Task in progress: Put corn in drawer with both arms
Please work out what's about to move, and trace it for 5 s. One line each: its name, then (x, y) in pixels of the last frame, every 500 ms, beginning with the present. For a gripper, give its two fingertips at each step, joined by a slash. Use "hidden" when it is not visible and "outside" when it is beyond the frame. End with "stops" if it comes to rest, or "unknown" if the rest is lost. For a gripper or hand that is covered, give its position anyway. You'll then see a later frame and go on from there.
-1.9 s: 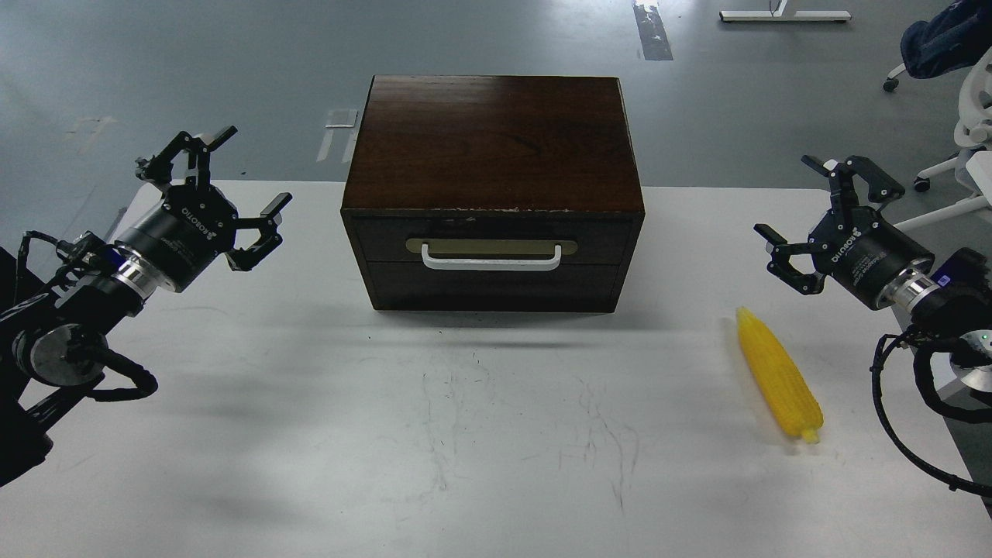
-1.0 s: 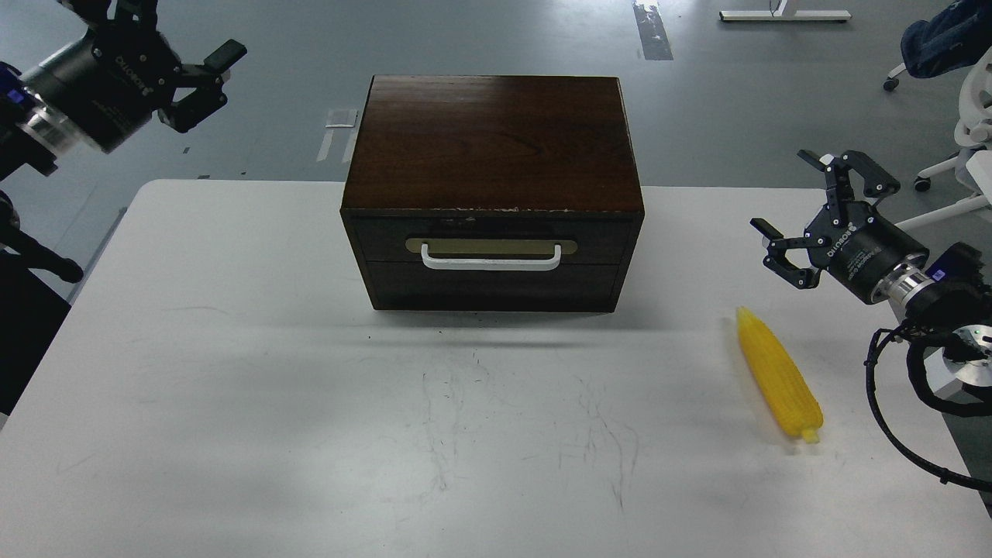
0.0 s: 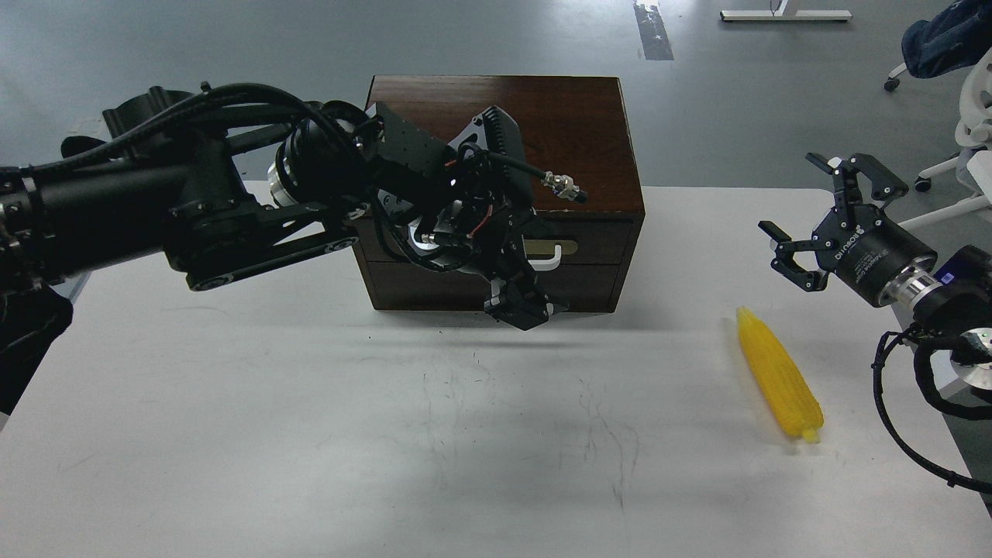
dark wooden drawer with white handle: (491, 242) (491, 242) (491, 242) (491, 244) (490, 258) (489, 271) (490, 282) stops
robot's left gripper: (567, 302)/(552, 231) (530, 297)/(518, 229) (513, 310)/(500, 244) (508, 318)/(496, 252) (503, 337)/(497, 268) (487, 388)/(489, 315) (496, 422)/(505, 345) (504, 390)/(513, 312) (603, 268)/(567, 217) (337, 12)/(365, 96) (214, 102)/(260, 169)
robot's right gripper: (818, 146)/(771, 209) (819, 145)/(772, 208) (821, 144)/(773, 207) (821, 145)/(774, 208) (827, 145)/(780, 208) (827, 147)/(780, 210) (827, 148)/(779, 211) (832, 149)/(785, 211) (837, 148)/(789, 211) (826, 152)/(782, 216) (824, 155)/(817, 216)

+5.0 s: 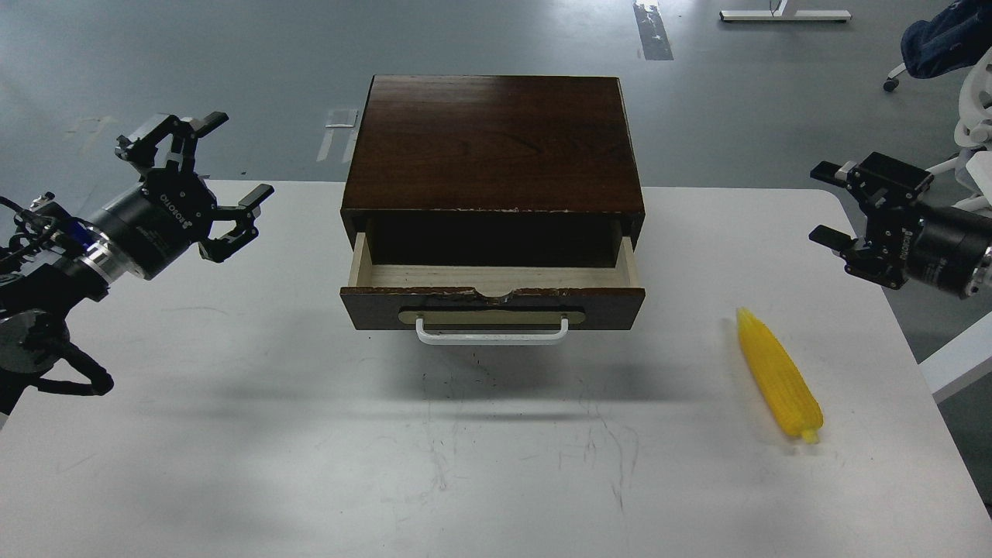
yellow corn cob: (780, 375) (780, 375) (780, 375) (783, 363) (736, 196) (550, 157) (466, 213) (480, 242) (490, 250) (504, 260) (515, 268)
robot's left gripper: (214, 103)/(260, 169) (214, 115)/(263, 177) (215, 116)/(264, 178) (216, 118)/(265, 179) (212, 111)/(263, 174) (208, 103)/(260, 166) (194, 98)/(248, 162) stops
robot's right gripper: (823, 159)/(819, 218) (814, 308)/(861, 316) (780, 357)/(824, 353) (785, 385)/(791, 384) (771, 202)/(776, 200) (551, 150)/(554, 143) (490, 226)/(491, 217) (516, 258)/(518, 230) (517, 265)/(519, 224) (516, 267)/(520, 219) (472, 198)/(496, 136)

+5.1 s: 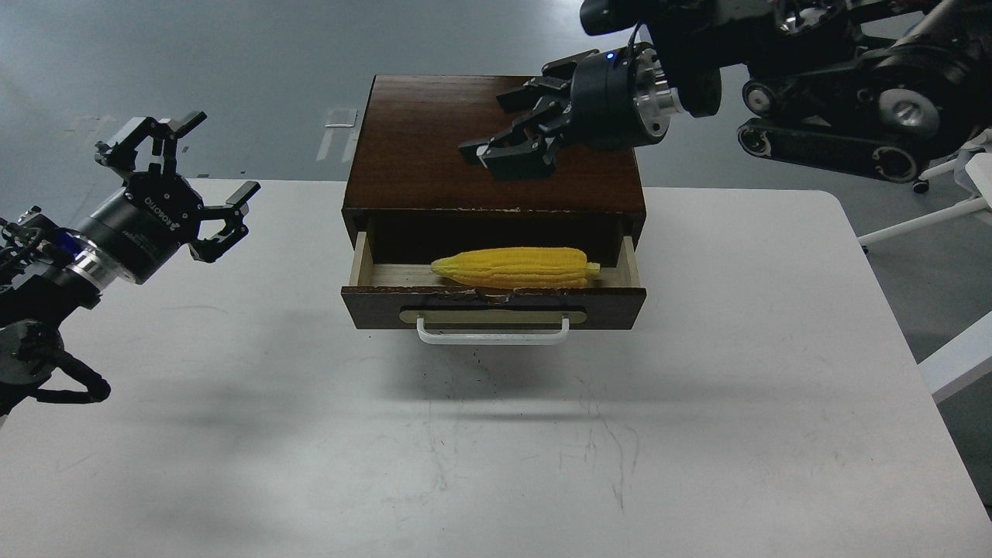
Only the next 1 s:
robot's left gripper: (192, 102)/(245, 167) (205, 115)/(257, 178) (224, 130)/(273, 191)
robot's right gripper: (465, 143)/(506, 89) outside/(684, 29) (783, 85)/(746, 148)

